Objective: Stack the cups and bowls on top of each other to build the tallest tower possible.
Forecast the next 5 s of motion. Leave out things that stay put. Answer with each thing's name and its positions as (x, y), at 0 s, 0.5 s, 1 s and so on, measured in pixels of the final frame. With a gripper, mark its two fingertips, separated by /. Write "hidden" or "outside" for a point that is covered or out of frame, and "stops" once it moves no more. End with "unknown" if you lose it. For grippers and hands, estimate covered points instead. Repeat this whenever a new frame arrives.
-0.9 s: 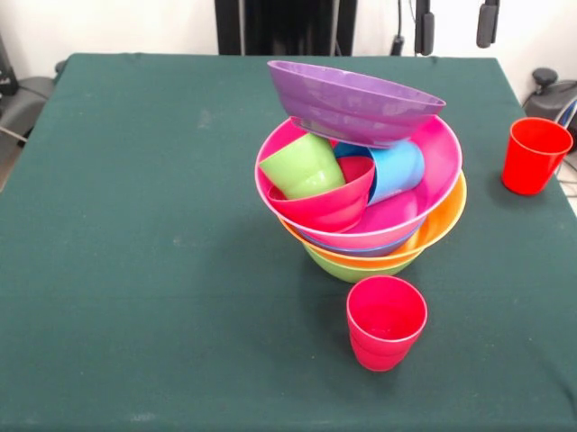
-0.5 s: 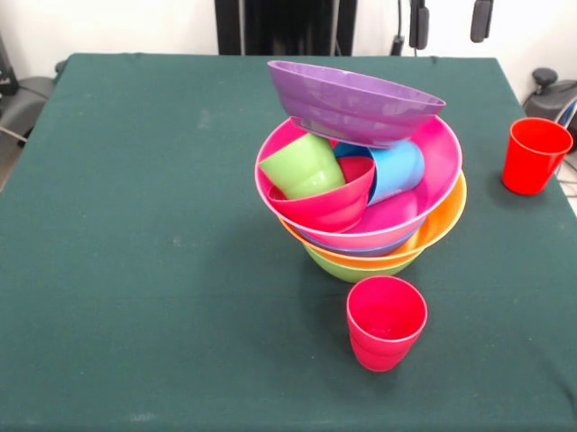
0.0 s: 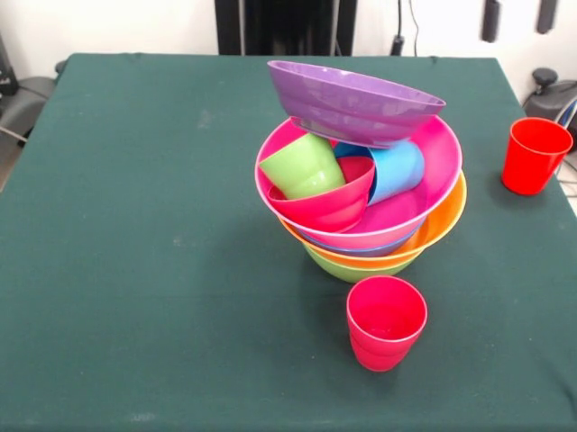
red plastic cup: (536, 156) (536, 156) (536, 156) (536, 156) (536, 156) (534, 155) (542, 157) (547, 158) (548, 158) (545, 163) (551, 162)
gripper: (551, 28)/(509, 35) outside/(575, 53) (575, 92)/(543, 102) (526, 122)/(498, 131) (525, 127)/(498, 137) (540, 124)/(512, 135) (547, 135)/(520, 146) (551, 150)/(524, 161) (539, 163)/(513, 173) (528, 178)/(505, 185) (526, 183)/(526, 183)

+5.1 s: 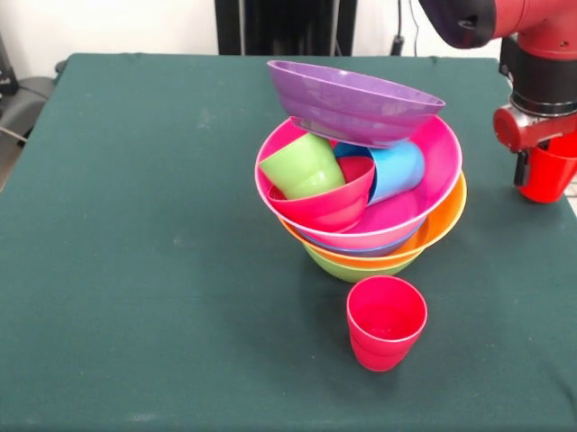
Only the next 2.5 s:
red plastic cup: (553, 162) (571, 130) (574, 76) (557, 30) (512, 13) (449, 26)
gripper: (531, 181)/(531, 181) (562, 149)/(562, 149) (575, 89)/(575, 89) (538, 45)/(538, 45) (485, 29)/(485, 29) (418, 46)/(418, 46)

